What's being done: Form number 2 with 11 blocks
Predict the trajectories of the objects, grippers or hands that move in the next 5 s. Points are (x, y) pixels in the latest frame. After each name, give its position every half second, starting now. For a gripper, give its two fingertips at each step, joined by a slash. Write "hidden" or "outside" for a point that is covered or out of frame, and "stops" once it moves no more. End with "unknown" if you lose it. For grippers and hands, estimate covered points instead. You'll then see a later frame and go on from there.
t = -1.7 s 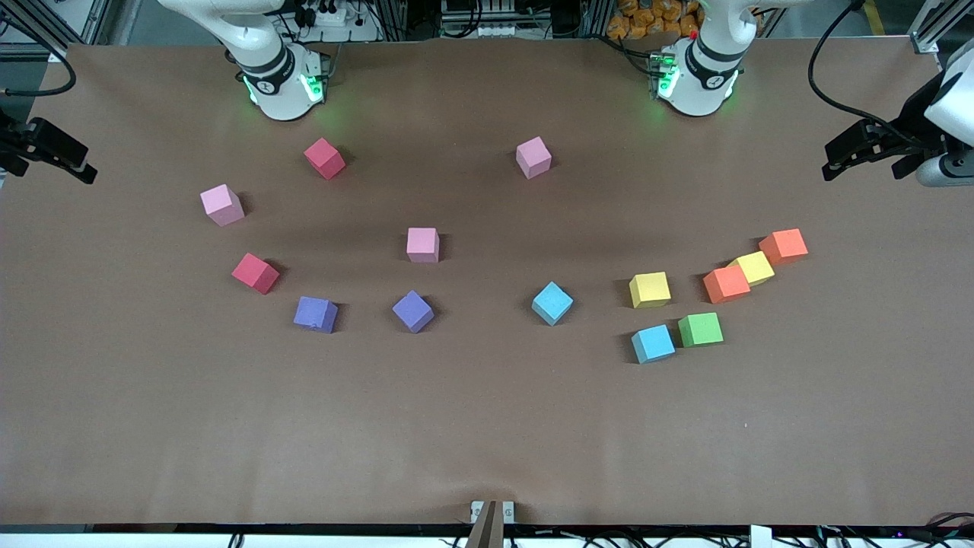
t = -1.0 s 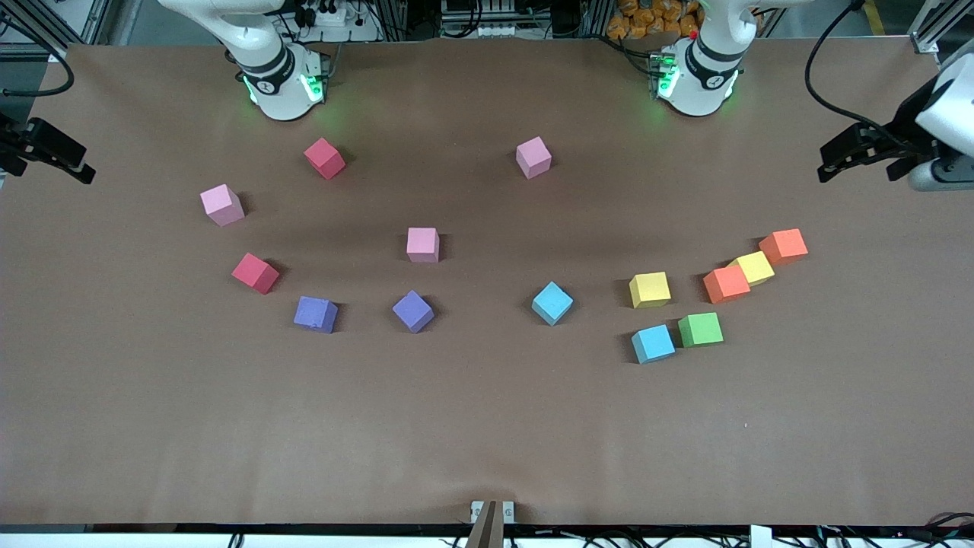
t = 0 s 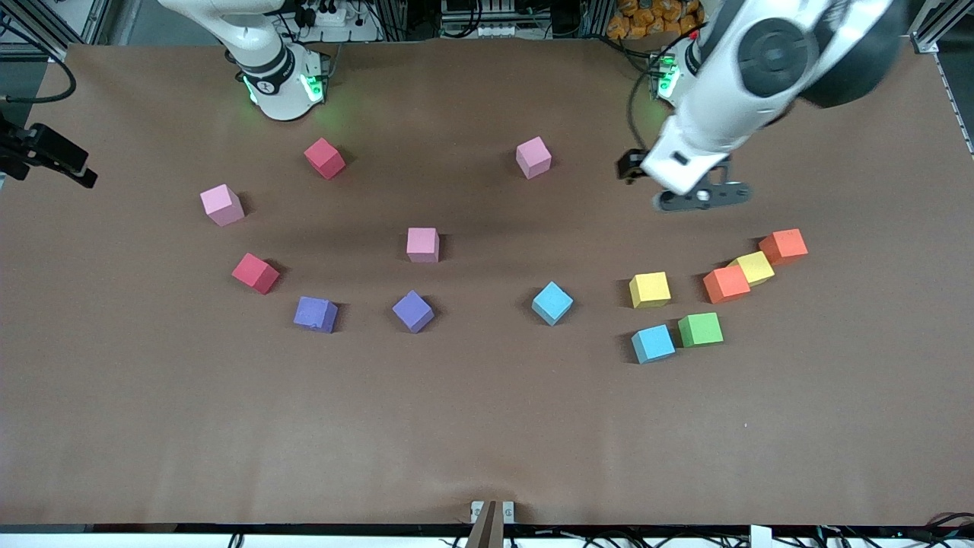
pink block: (533, 157) (533, 157) (533, 157) (533, 157) (533, 157) (533, 157) (533, 157) (528, 158) (515, 158) (509, 161) (507, 161)
robot's left gripper: (630, 181)/(682, 175) (551, 169)/(593, 159) (526, 161)/(563, 147) (527, 163)/(560, 145) (520, 157)/(553, 141) (517, 159)/(549, 144) (518, 158)/(549, 143) (522, 157)/(541, 148) (501, 153)/(522, 149) stops
robot's right gripper: (31, 175)/(93, 182) (81, 213)/(141, 217) (104, 253)/(161, 257) (128, 278)/(182, 281) (156, 301)/(207, 304) (199, 307)/(248, 306) (223, 309)/(271, 306) (246, 315)/(293, 310) (256, 318)/(302, 312) (259, 324)/(304, 319) (260, 325)/(304, 321)

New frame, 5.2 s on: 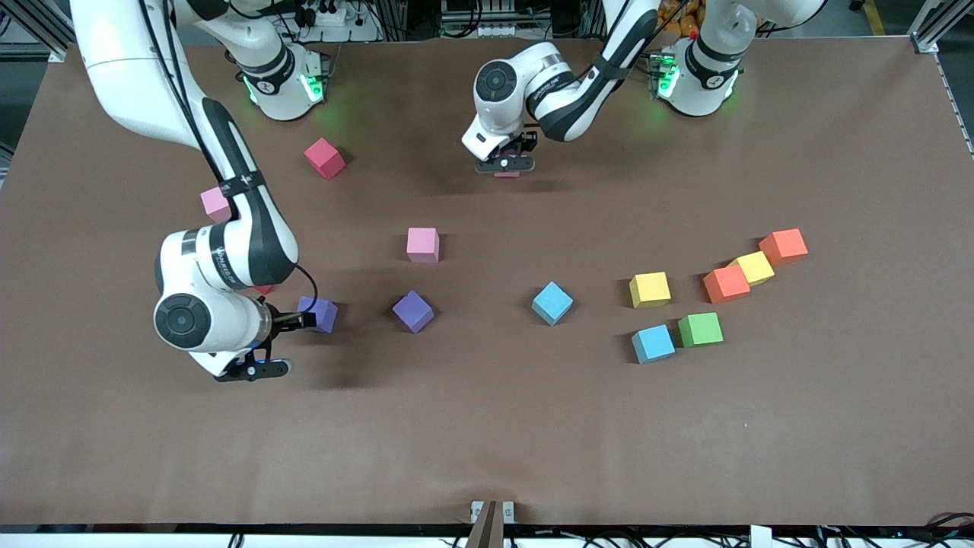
purple block: (315, 315) (315, 315) (315, 315) (315, 315) (315, 315) (315, 315) (315, 315) (315, 315) (315, 315) (345, 296) (388, 261)
robot's left gripper: (496, 154)/(517, 153) (491, 155)/(520, 153) (490, 163)/(526, 154) (501, 206)/(539, 190) (560, 275)/(597, 253) (552, 312)/(587, 289) (556, 328)/(590, 304) (551, 327)/(583, 303) (543, 321)/(573, 294) (537, 316)/(566, 290) (540, 316)/(561, 297)
robot's right gripper: (262, 326)/(306, 322) (262, 326)/(306, 322) (261, 329)/(305, 325) (273, 342)/(314, 342) (277, 323)/(317, 333) (285, 314)/(324, 325) (290, 314)/(328, 322) (294, 314)/(332, 319) (303, 314)/(328, 316) (328, 297)/(354, 291) (359, 277)/(378, 258)

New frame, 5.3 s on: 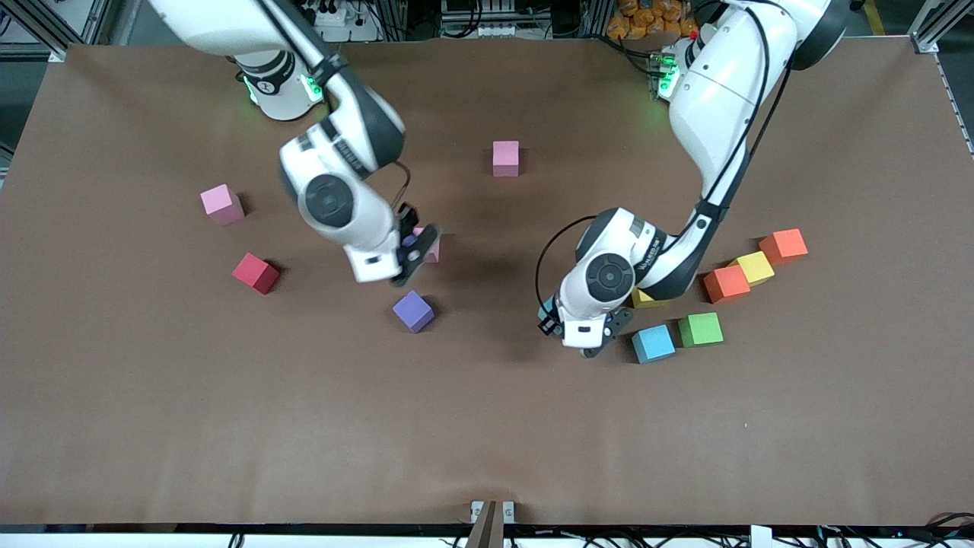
purple block: (411, 244) (461, 188) (461, 171) (465, 159) (472, 156) (477, 154) (479, 156) stops
light blue block: (555, 312) (591, 324) (638, 305) (658, 261) (641, 245) (625, 224) (618, 203) (612, 204) (607, 201) (602, 195) (586, 185)
robot's left gripper: (548, 323)/(565, 307) (586, 338)/(602, 317) (635, 324)/(648, 299) (656, 283)/(665, 256) (640, 267)/(646, 239) (626, 242)/(632, 215) (615, 219)/(622, 193) (614, 222)/(621, 196) (608, 224)/(614, 198) (601, 213)/(607, 188) (585, 202)/(590, 178)
robot's right gripper: (396, 257)/(411, 235) (460, 195)/(466, 172) (459, 181)/(459, 159) (464, 170)/(463, 149) (471, 167)/(470, 146) (477, 166)/(477, 145) (479, 168)/(479, 147) (484, 173)/(483, 147) (483, 179)/(483, 145) (477, 172)/(477, 138) (468, 190)/(473, 153)

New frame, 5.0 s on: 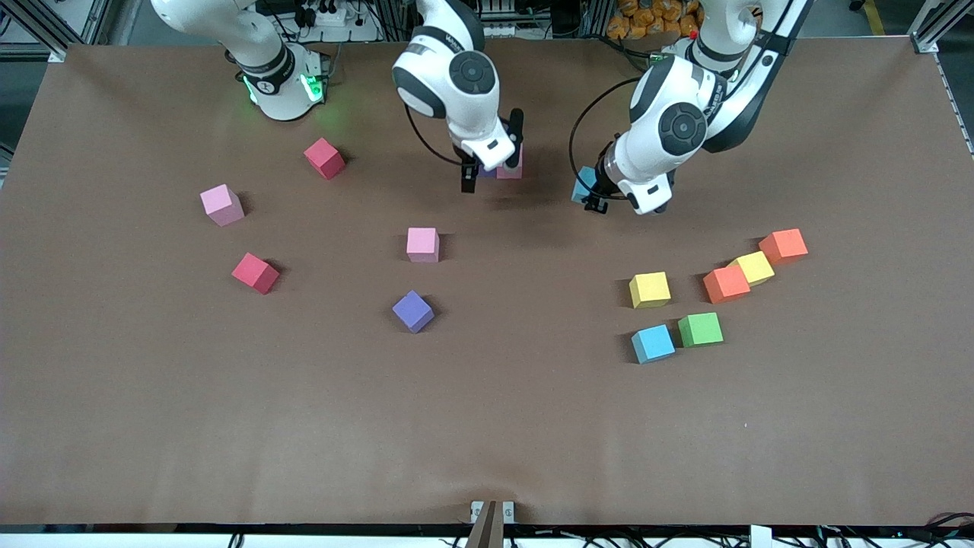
light blue block: (587, 186) (563, 170) (559, 165) (552, 163) (545, 158) (540, 155) (540, 156) (541, 159) stops
robot's left gripper: (586, 202)/(592, 179) (562, 187)/(567, 164) (559, 180)/(561, 157) (553, 178)/(552, 155) (546, 171)/(546, 149) (540, 169)/(540, 148) (539, 169)/(539, 147) (540, 171)/(540, 150) stops
robot's right gripper: (469, 187)/(473, 151) (425, 245)/(444, 208) (376, 301)/(408, 267) (368, 321)/(403, 293) (400, 322)/(430, 291) (411, 317)/(440, 287) stops

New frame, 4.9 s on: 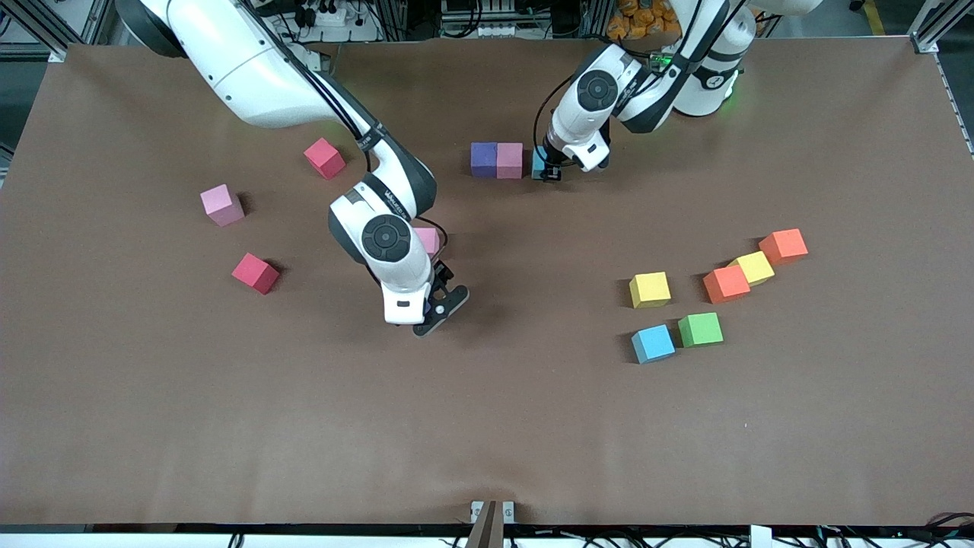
robot's right gripper: (409, 317)/(440, 290) (401, 321)/(432, 295) (406, 317)/(438, 292) (410, 314)/(433, 296) (418, 312)/(438, 298) (443, 298)/(463, 286) stops

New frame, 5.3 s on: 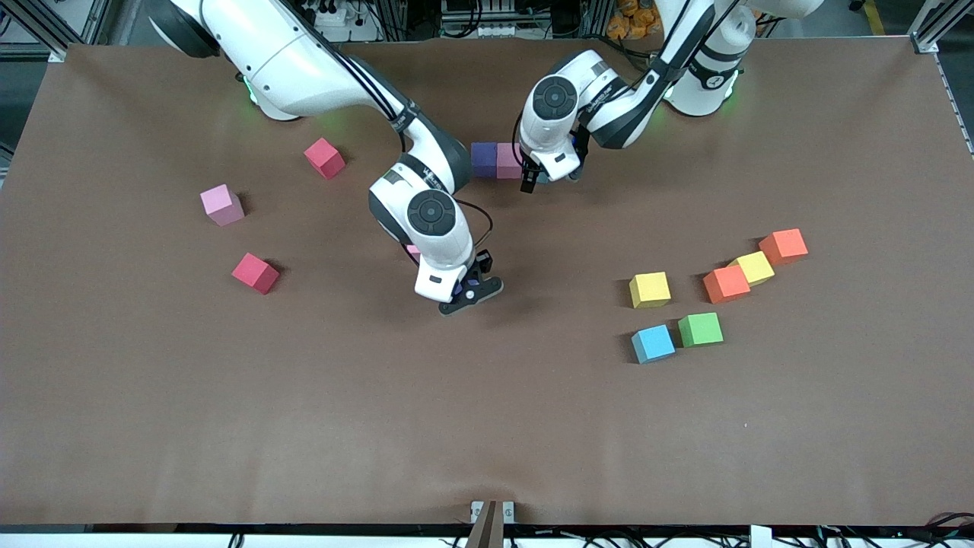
purple block: (469, 277) (474, 270) (490, 253) (514, 226) (530, 198) (531, 196) stops
robot's left gripper: (527, 184)/(534, 149) (536, 194)/(544, 157) (571, 219)/(589, 183) (602, 244)/(635, 219) (621, 262)/(661, 248) (626, 282)/(666, 271) (627, 283)/(667, 274) (633, 285)/(673, 276) stops
robot's right gripper: (453, 290)/(474, 281) (461, 280)/(481, 272) (473, 261)/(495, 254) (503, 225)/(525, 222) (521, 200)/(543, 200) (519, 201)/(540, 202) (520, 199)/(541, 200) (521, 197)/(542, 198) (524, 190)/(545, 191) (517, 188)/(545, 190) (514, 186)/(551, 189)

